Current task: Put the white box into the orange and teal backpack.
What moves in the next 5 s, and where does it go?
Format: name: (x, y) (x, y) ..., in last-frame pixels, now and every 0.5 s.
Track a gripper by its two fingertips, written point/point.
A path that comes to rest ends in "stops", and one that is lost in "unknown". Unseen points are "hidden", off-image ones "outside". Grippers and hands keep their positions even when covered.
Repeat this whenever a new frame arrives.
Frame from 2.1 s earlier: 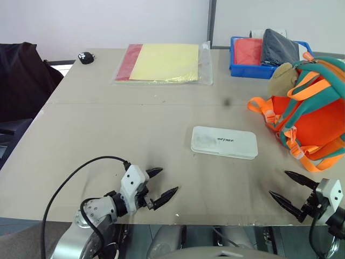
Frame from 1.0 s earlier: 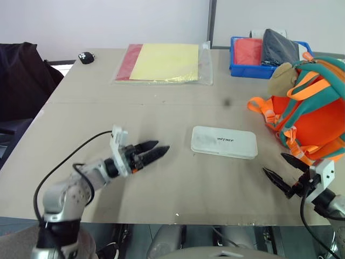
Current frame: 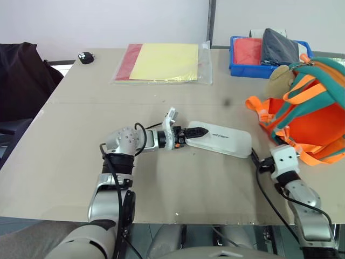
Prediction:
white plastic box: (219, 139) (219, 140) (190, 118) (163, 93) (144, 78) (145, 67) (158, 65) (156, 64) (180, 77) (212, 80) hidden
orange and teal backpack: (308, 108) (299, 109) (304, 107) (297, 103) (271, 100) (249, 100) (250, 97) (249, 97) (247, 98) (253, 97) (258, 97)
tan plush bear keychain: (281, 83) (268, 80) (274, 76) (268, 75) (235, 84) (207, 99) (216, 97) (212, 96) (211, 102) (214, 98) (216, 93)
left gripper: (205, 134)/(209, 131) (208, 139)/(211, 136) (181, 120)/(184, 117) (156, 98)/(159, 94) (137, 85)/(140, 81) (138, 76)/(141, 72) (151, 72)/(154, 69) (149, 71)/(153, 69) (173, 81)/(177, 83) (205, 83)/(210, 88) (211, 77)/(219, 85)
right gripper: (250, 146)/(275, 135) (238, 153)/(259, 135) (246, 128)/(269, 121) (247, 97)/(269, 96) (234, 102)/(249, 100) (235, 116)/(241, 115) (231, 111)/(237, 109) stops

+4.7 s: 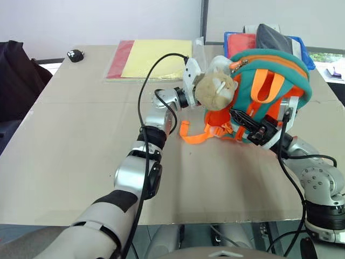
tan plush bear keychain: (216, 91) (216, 94) (216, 97) (215, 99) (214, 99) (214, 99) (214, 98) (217, 92) (216, 94) (214, 96) (212, 99)
left gripper: (224, 83)/(229, 87) (203, 73)/(213, 83) (196, 70)/(209, 80) (195, 71)/(204, 76) (199, 80)/(206, 86) (206, 84)/(210, 90) (210, 88)/(212, 99) (222, 81)/(226, 92) (222, 81)/(229, 92) (219, 84)/(228, 97) (215, 89)/(223, 99)
right gripper: (229, 111)/(235, 110) (229, 113)/(235, 112) (229, 115)/(235, 113) (229, 115)/(235, 114) (228, 115)/(234, 114) (227, 116)/(233, 114) (226, 115)/(232, 114) (226, 115)/(232, 113) (226, 116)/(232, 114) stops

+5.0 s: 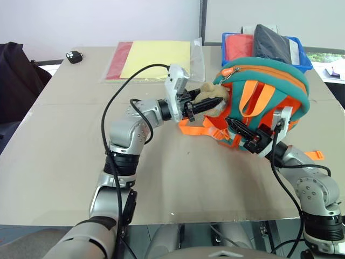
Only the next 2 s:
orange and teal backpack: (258, 102) (252, 100) (248, 101) (249, 101) (256, 103)
tan plush bear keychain: (212, 99) (193, 92) (189, 107) (190, 112) (196, 111)
left gripper: (215, 89)/(223, 99) (197, 85)/(203, 91) (192, 105)/(196, 110) (175, 96)/(187, 107) (158, 151)/(170, 168)
right gripper: (225, 118)/(231, 117) (227, 115)/(233, 114) (225, 114)/(231, 113) (231, 114)/(237, 114) (256, 171)/(269, 149)

